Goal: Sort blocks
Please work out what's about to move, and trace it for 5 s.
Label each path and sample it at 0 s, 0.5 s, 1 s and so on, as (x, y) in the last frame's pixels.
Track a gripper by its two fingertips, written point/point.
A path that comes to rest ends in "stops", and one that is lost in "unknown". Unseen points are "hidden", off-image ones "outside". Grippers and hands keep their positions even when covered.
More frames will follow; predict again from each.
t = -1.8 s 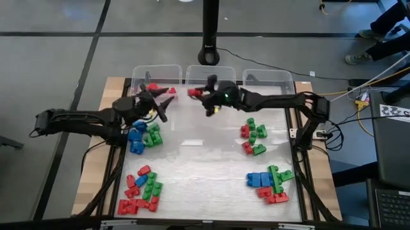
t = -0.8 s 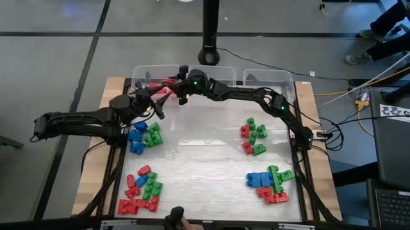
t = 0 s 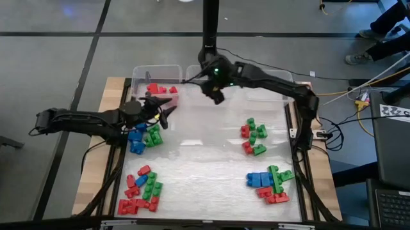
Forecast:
red block: (245, 131) hidden hidden hidden hidden hidden hidden (237, 132) (235, 132) (218, 114) (198, 92)
robot's left gripper: (173, 100)/(177, 106) (183, 108)/(186, 116) (183, 108)/(186, 115) (183, 107)/(187, 114) (183, 107)/(187, 114) (183, 107)/(187, 114) (183, 107)/(186, 114) (183, 107)/(186, 114) (183, 107)/(186, 114) (181, 106)/(185, 113) (168, 99)/(172, 107)
robot's right gripper: (204, 92)/(199, 79) (226, 111)/(221, 99) (247, 135)/(241, 124) (249, 130)/(243, 120) (248, 133)/(241, 124) (237, 133)/(231, 124) (239, 135)/(236, 124) (239, 138)/(236, 129) (237, 135)/(235, 129) (222, 125)/(219, 118) (195, 95)/(196, 87)

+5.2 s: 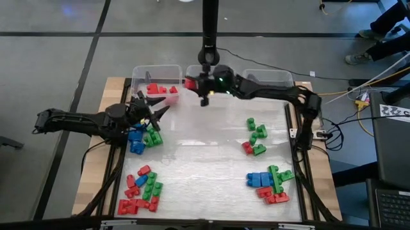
red block: (190, 84) (176, 78) (170, 84) (169, 93) stops
robot's right gripper: (187, 87)/(187, 79) (170, 77)/(171, 69) (171, 80)/(172, 67) (202, 100)/(198, 87) (230, 133)/(223, 121) (247, 151)/(245, 139) (246, 153)/(248, 141) (246, 154)/(248, 143) (235, 154)/(233, 142) (237, 153)/(237, 141) (236, 153)/(238, 142)

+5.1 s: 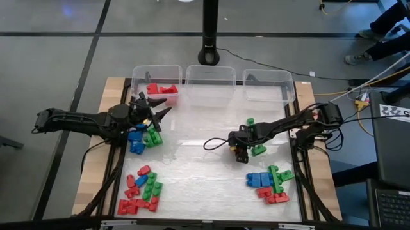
red block: hidden hidden (206, 116) (198, 88) (182, 72) (173, 71) (163, 88) (160, 92) stops
robot's left gripper: (167, 100)/(171, 107) (167, 100)/(171, 107) (167, 100)/(171, 107) (167, 100)/(171, 107) (167, 100)/(171, 107) (167, 100)/(171, 107) (167, 100)/(171, 107) (167, 100)/(171, 107) (175, 99)/(178, 108) (172, 132)/(174, 140) (151, 160)/(153, 168)
robot's right gripper: (236, 153)/(237, 142) (234, 148)/(233, 143) (211, 125)/(210, 120) (195, 87)/(196, 80) (178, 73)/(179, 66) (171, 73)/(173, 65) (172, 78)/(174, 65) (206, 115)/(199, 104) (220, 141)/(213, 131) (225, 156)/(220, 143) (222, 159)/(219, 145)

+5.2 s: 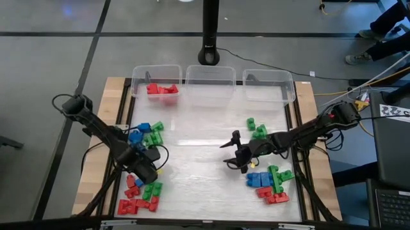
red block: hidden hidden hidden hidden hidden hidden (167, 106) hidden hidden hidden (147, 84)
robot's left gripper: (149, 160)/(153, 168) (144, 163)/(149, 174) (142, 164)/(146, 173) (145, 167)/(147, 172) (154, 168)/(155, 173) (166, 146)/(168, 152) (165, 94)/(169, 99) (151, 70)/(157, 73) (151, 74)/(159, 79) (170, 103)/(176, 110) (164, 139)/(168, 148)

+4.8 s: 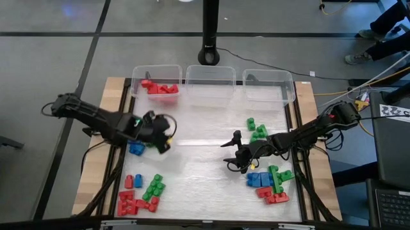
red block: (143, 204) (143, 204) hidden (143, 204) (143, 201) (144, 197) (145, 194) (147, 193) (151, 191) (155, 189) (161, 180)
long green block: (152, 187) (152, 187) (152, 187) (152, 187) (154, 183) (157, 180) (158, 178) (159, 177) (160, 175) (161, 173) (162, 172)
robot's left gripper: (168, 126)/(172, 135) (158, 157)/(162, 166) (155, 191)/(157, 200) (145, 204)/(146, 214) (143, 197)/(143, 207) (146, 192)/(145, 202) (145, 185)/(144, 195) (146, 185)/(143, 195) (147, 184)/(146, 193) (151, 187)/(150, 192) (162, 179)/(162, 184)

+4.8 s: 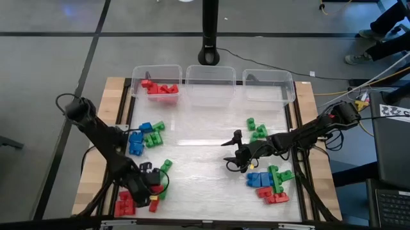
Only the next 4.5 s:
red block: (157, 188) (170, 150) (171, 100) (163, 71) (160, 81) (160, 84) stops
robot's left gripper: (156, 186)/(155, 192) (173, 152)/(174, 157) (168, 93)/(172, 97) (158, 71)/(162, 74) (153, 69)/(161, 74) (171, 88)/(177, 96) (176, 132)/(178, 142) (191, 148)/(190, 159) (170, 183)/(173, 192) (154, 200)/(160, 207)
robot's right gripper: (223, 159)/(221, 146) (223, 159)/(221, 146) (223, 146)/(223, 134) (223, 132)/(224, 121) (224, 128)/(225, 117) (224, 128)/(225, 117) (224, 128)/(225, 117) (224, 128)/(225, 117) (226, 137)/(225, 125) (226, 141)/(225, 129)

